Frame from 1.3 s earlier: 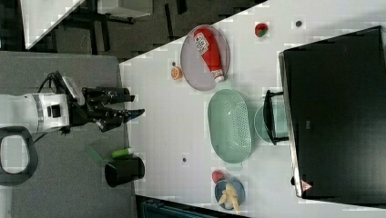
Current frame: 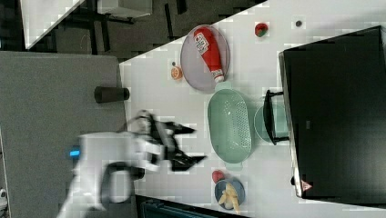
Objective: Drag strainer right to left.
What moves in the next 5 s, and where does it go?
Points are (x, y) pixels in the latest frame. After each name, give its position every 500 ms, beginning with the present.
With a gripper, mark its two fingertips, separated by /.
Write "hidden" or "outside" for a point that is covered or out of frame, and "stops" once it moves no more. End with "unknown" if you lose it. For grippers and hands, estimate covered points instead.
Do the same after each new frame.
green oval strainer: (231, 126) (230, 126) (229, 127) (225, 127) (218, 127) (205, 130) (191, 132) (184, 132) (178, 132) (172, 134) (166, 135)
black robot gripper: (197, 131)/(207, 157) (209, 127)/(217, 152) (222, 124)/(226, 148) (224, 121)/(226, 145) (212, 120)/(214, 143) (201, 120)/(204, 143) (191, 122)/(194, 145) (183, 123)/(186, 144) (175, 123)/(177, 144) (169, 125)/(171, 144) (164, 126)/(166, 145)

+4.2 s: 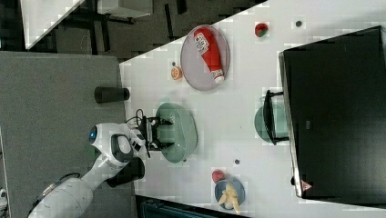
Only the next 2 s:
green oval strainer: (176, 132) (170, 134) (164, 135) (161, 136) (160, 137)
black robot gripper: (173, 123)/(174, 143) (168, 125)/(170, 145) (163, 127)/(165, 146) (153, 125)/(155, 145) (140, 119)/(143, 142)

